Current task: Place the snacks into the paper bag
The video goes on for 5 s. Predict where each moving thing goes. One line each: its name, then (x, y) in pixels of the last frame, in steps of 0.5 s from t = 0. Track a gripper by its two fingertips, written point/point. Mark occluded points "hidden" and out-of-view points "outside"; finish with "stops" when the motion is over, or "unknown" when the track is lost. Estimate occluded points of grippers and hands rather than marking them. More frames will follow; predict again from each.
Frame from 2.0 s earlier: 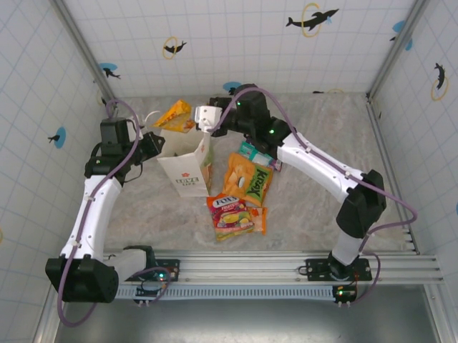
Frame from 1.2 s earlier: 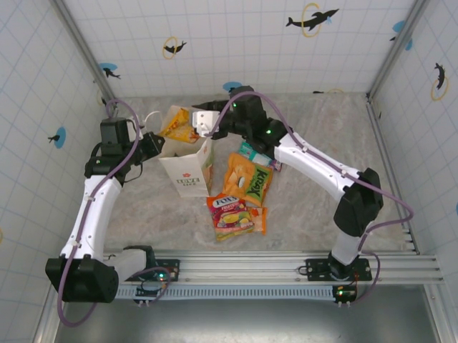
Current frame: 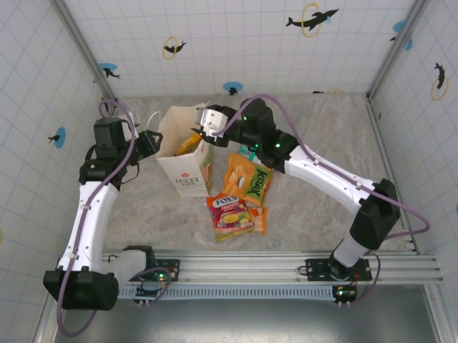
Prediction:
orange and green chip bag: (248, 179) (248, 179) (248, 179) (248, 179) (248, 179) (248, 179) (248, 179) (248, 169) (245, 160) (235, 178) (215, 186)
robot's left gripper: (155, 139)/(161, 136) (154, 139)/(161, 136) (149, 143)/(156, 139) (147, 151)/(154, 147) (147, 151)/(155, 147) (148, 151)/(156, 148) (148, 151)/(156, 147) (146, 144)/(156, 142) (154, 144)/(169, 152) (178, 157)/(188, 168) (204, 173)/(211, 185)
robot's right gripper: (193, 128)/(198, 110) (220, 149)/(229, 133) (245, 175)/(256, 165) (271, 177)/(280, 180) (267, 187)/(275, 193) (262, 184)/(268, 190) (262, 185)/(263, 186) (267, 169)/(267, 169) (266, 157)/(266, 157) (252, 168)/(252, 168) (234, 173)/(234, 173)

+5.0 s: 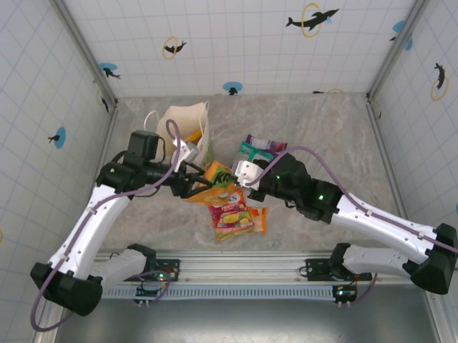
orange and green chip bag: (215, 186) (214, 185) (213, 177) (203, 137) (175, 99) (175, 96) (178, 127) (178, 126) (179, 126) (180, 125) (186, 120)
robot's left gripper: (204, 173)/(211, 185) (212, 178)/(217, 186) (213, 172)/(215, 174) (196, 139)/(198, 140) (171, 105)/(172, 106) (170, 103)/(173, 103) (169, 110)/(179, 111) (166, 107)/(179, 107) (173, 112)/(178, 112) (176, 109)/(176, 109) (180, 109)/(180, 109)
robot's right gripper: (234, 173)/(234, 173) (230, 172)/(230, 172) (230, 168)/(235, 157) (253, 159)/(265, 147) (254, 161)/(265, 150) stops

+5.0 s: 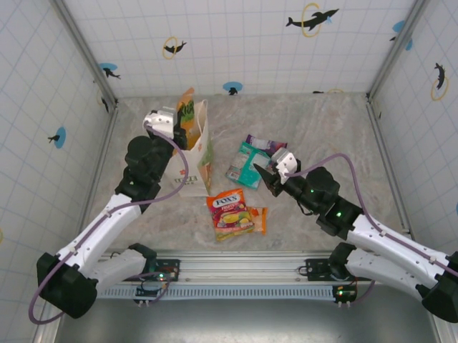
orange and green chip bag: (186, 120) (185, 111) (178, 141) (176, 141) stops
teal snack packet: (249, 165) (249, 165) (249, 165) (249, 165) (249, 165) (249, 165) (249, 165) (249, 165) (252, 160) (250, 137) (238, 96)
robot's left gripper: (180, 110)/(181, 110) (181, 105)/(181, 105) (175, 110)/(186, 113) (155, 103)/(172, 104) (140, 124)/(160, 121) (132, 137)/(149, 129) (139, 143)/(153, 135) (146, 143)/(158, 136) stops
robot's right gripper: (255, 164)/(266, 153) (254, 164)/(265, 153) (255, 163)/(266, 152) (254, 163)/(265, 152) (256, 160)/(267, 153) (260, 167)/(269, 169) (258, 172)/(266, 177) (256, 172)/(262, 176) (257, 170)/(257, 170) (260, 150)/(260, 150) (242, 103)/(243, 103)

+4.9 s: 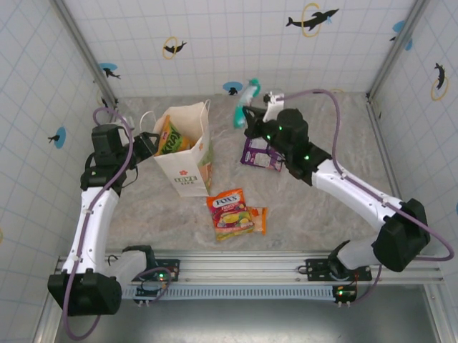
teal snack packet: (245, 104) (209, 64) (182, 87) (177, 114) (180, 131) hidden (203, 136) stops
robot's right gripper: (245, 108)/(245, 108) (208, 72)/(208, 71) (180, 96)/(180, 96) (177, 116)/(177, 116) (172, 116)/(182, 108) (193, 116)/(204, 108) (252, 138)/(262, 136) (282, 146)/(291, 148) (283, 142)/(292, 145) (278, 139)/(285, 142) (276, 148)/(282, 151)

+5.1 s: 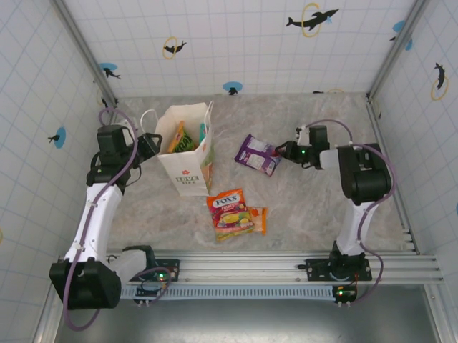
purple snack packet: (258, 155) (255, 153) (274, 143) (271, 154) (260, 170) (250, 184) (243, 193) (238, 194) (236, 192) (237, 186) (231, 144)
robot's left gripper: (152, 142)/(161, 137) (152, 141)/(160, 136) (147, 137)/(158, 133) (147, 132)/(162, 135) (169, 137)/(180, 150) (201, 151)/(208, 168) (226, 175)/(229, 194) (232, 180)/(234, 197) (232, 188)/(233, 194) (232, 183)/(233, 189) (221, 147)/(225, 152)
robot's right gripper: (275, 149)/(281, 152) (274, 149)/(275, 149) (277, 137)/(277, 137) (283, 143)/(283, 143) (277, 158)/(277, 158) (263, 176)/(263, 176) (255, 182)/(255, 182) (249, 185)/(249, 185) (247, 181)/(247, 181) (253, 177)/(257, 165) (265, 165)/(274, 153)

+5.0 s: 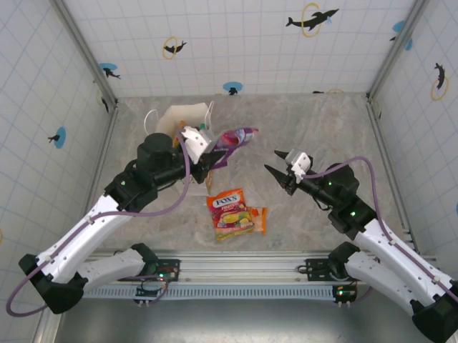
purple snack packet: (231, 144) (202, 101) (179, 87) (175, 100) (182, 123) (188, 145) stops
robot's left gripper: (221, 147)/(225, 152) (192, 106)/(199, 109) (177, 96)/(184, 98) (166, 101)/(173, 101) (176, 106)/(182, 106) (174, 108)/(187, 108) (172, 109)/(186, 110) (193, 150)/(205, 154) (194, 165)/(205, 170) (178, 145)/(193, 150) (189, 189)/(199, 192)
robot's right gripper: (265, 165)/(274, 153) (263, 164)/(271, 152) (261, 165)/(270, 153) (259, 167)/(268, 155) (258, 167)/(267, 156) (258, 168)/(266, 157) (254, 170)/(263, 160) (252, 184)/(260, 179) (246, 204)/(254, 202) (241, 201)/(250, 199) (239, 201)/(248, 201)

